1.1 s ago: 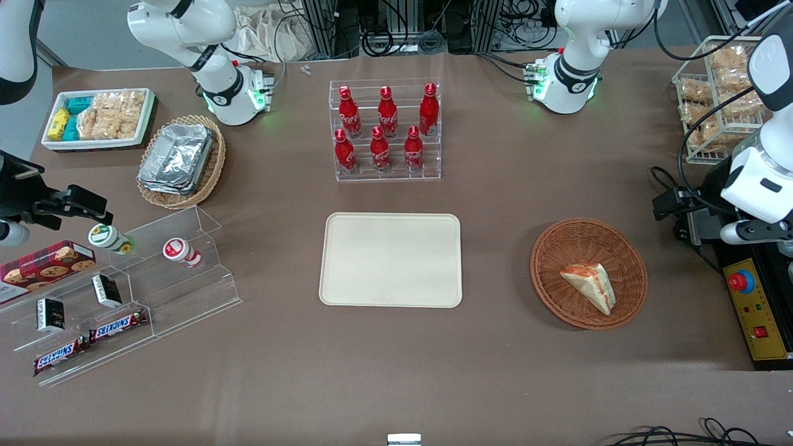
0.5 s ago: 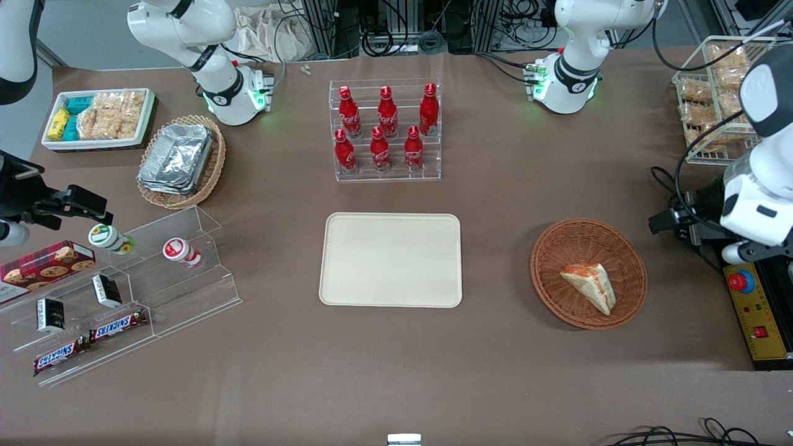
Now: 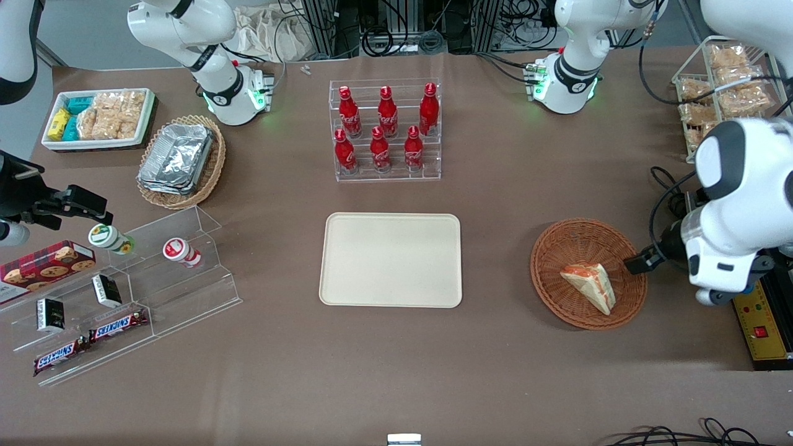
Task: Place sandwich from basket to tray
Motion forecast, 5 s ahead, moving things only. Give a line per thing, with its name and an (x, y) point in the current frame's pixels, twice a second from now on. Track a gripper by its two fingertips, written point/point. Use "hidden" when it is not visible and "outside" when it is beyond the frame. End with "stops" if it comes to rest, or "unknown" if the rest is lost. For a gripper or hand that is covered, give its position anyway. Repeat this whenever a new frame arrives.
triangular sandwich: (591, 285) (591, 285) (591, 285) (591, 285) (591, 285) (591, 286) (596, 285) (575, 281) (532, 278) (463, 280) hidden
gripper: (632, 270)/(664, 247) (599, 301)/(624, 275) (589, 297)/(611, 273) (589, 293)/(612, 269) (582, 289)/(604, 266) (585, 286)/(598, 272) (595, 281)/(600, 277) (610, 281)/(615, 278) (529, 264)/(536, 263) (457, 274)/(463, 274) (437, 272)/(443, 272)

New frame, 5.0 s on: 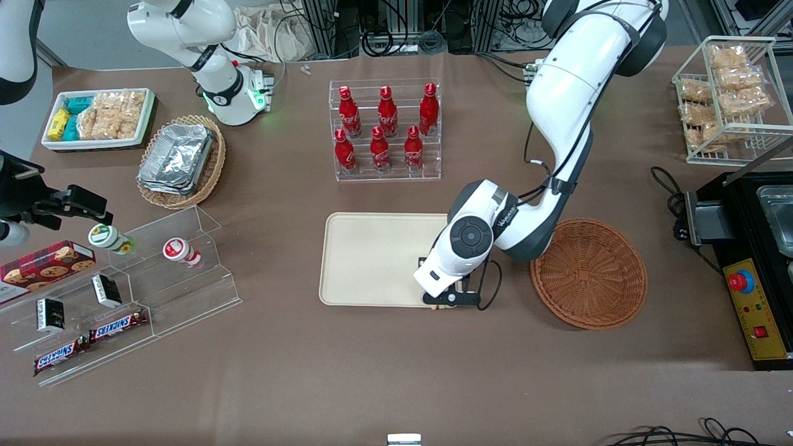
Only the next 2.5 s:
gripper: (438, 273)/(444, 273) (433, 266)/(439, 266) (426, 269)/(455, 268) (500, 274)/(539, 265) (598, 246)/(640, 231) (647, 220)/(689, 208)

